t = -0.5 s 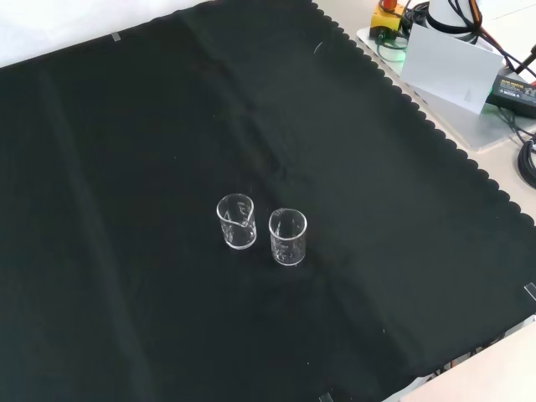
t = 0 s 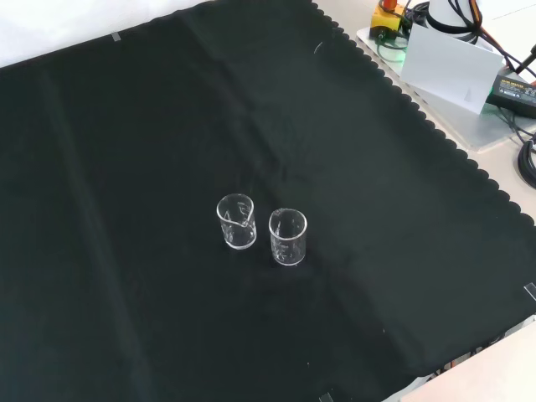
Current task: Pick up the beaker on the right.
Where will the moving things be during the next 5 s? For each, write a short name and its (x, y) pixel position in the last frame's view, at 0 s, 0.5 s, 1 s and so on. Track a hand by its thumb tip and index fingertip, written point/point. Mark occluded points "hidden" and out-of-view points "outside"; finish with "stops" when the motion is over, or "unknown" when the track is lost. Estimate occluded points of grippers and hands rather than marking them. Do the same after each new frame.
white and black robot hand: outside outside outside (284, 27)/(227, 15) (264, 70)/(205, 65) (249, 99)/(188, 99) (241, 135)/(181, 142) (246, 158)/(187, 173) (254, 173)/(196, 192) (257, 185)/(198, 206) (259, 193)/(200, 212)

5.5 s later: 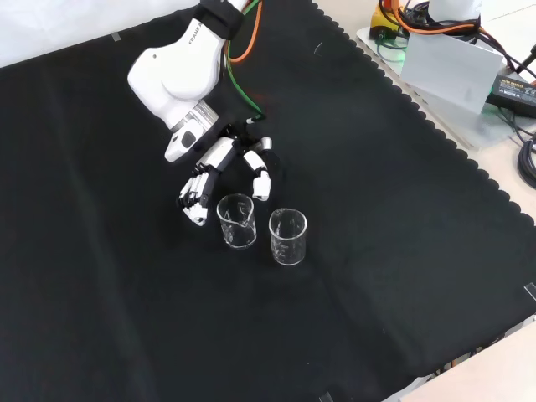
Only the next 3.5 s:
clear glass beaker: (237, 221) (237, 221) (237, 221) (238, 222) (238, 222) (237, 221) (239, 211) (240, 201)
white and black robot hand: (260, 199)/(202, 219) (261, 207)/(205, 229) (264, 210)/(214, 233) (263, 212)/(212, 232) (261, 214)/(211, 234) (262, 216)/(214, 235) (263, 209)/(218, 224) (265, 203)/(222, 214)

